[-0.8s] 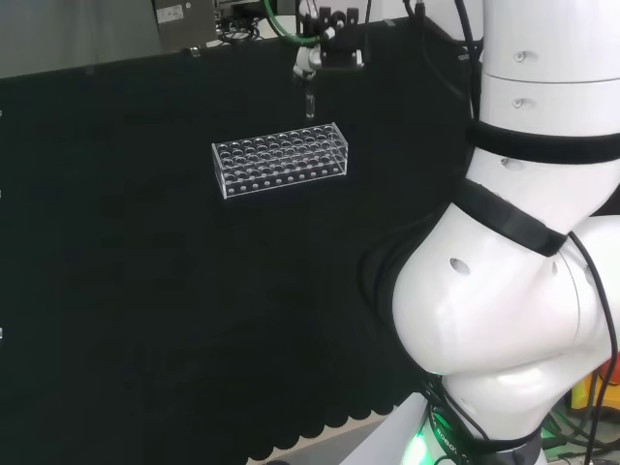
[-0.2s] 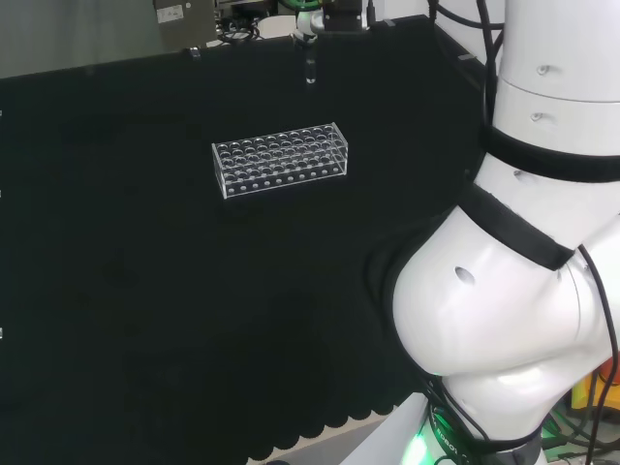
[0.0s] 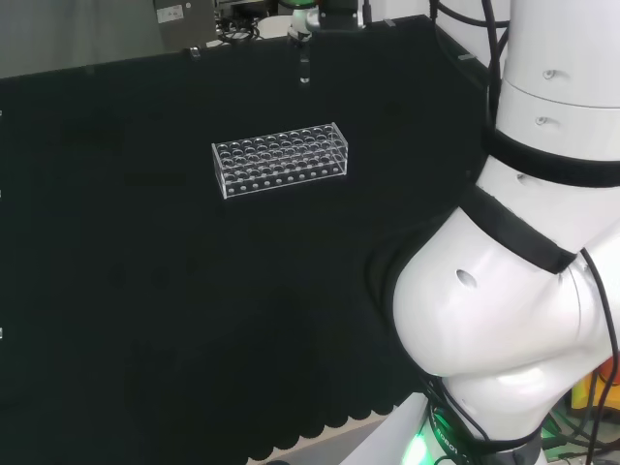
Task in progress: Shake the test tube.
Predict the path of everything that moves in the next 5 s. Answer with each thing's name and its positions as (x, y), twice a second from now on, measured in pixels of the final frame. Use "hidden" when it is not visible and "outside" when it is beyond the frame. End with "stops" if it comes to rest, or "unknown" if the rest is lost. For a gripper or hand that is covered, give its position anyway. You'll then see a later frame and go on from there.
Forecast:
clear test tube: (304, 63) (270, 61) (227, 55) (301, 50) (374, 46) (400, 41) (354, 49) (301, 51) (272, 44) (314, 51) (357, 58)
robot's hand: (301, 39) (267, 35) (228, 26) (279, 29) (374, 27) (407, 14) (351, 25) (287, 26) (269, 13) (288, 26) (341, 40)

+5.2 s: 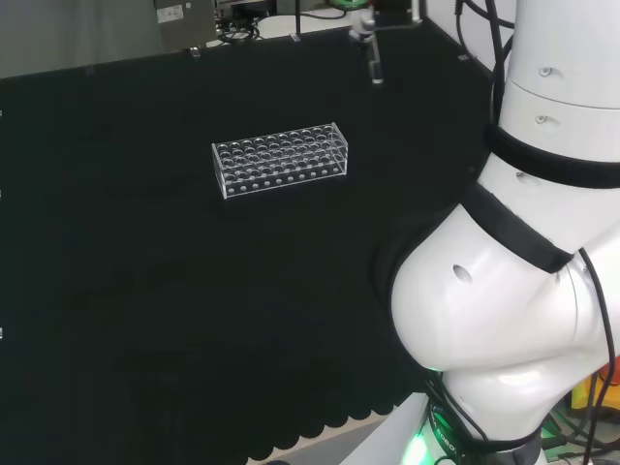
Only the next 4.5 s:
clear test tube: (374, 61) (376, 61) (378, 62) (325, 72) (271, 66) (275, 57) (315, 64) (382, 64) (422, 48) (384, 59)
robot's hand: (368, 39) (411, 22) (386, 33) (318, 52) (273, 37) (273, 22) (309, 37) (373, 41) (413, 28) (378, 37)

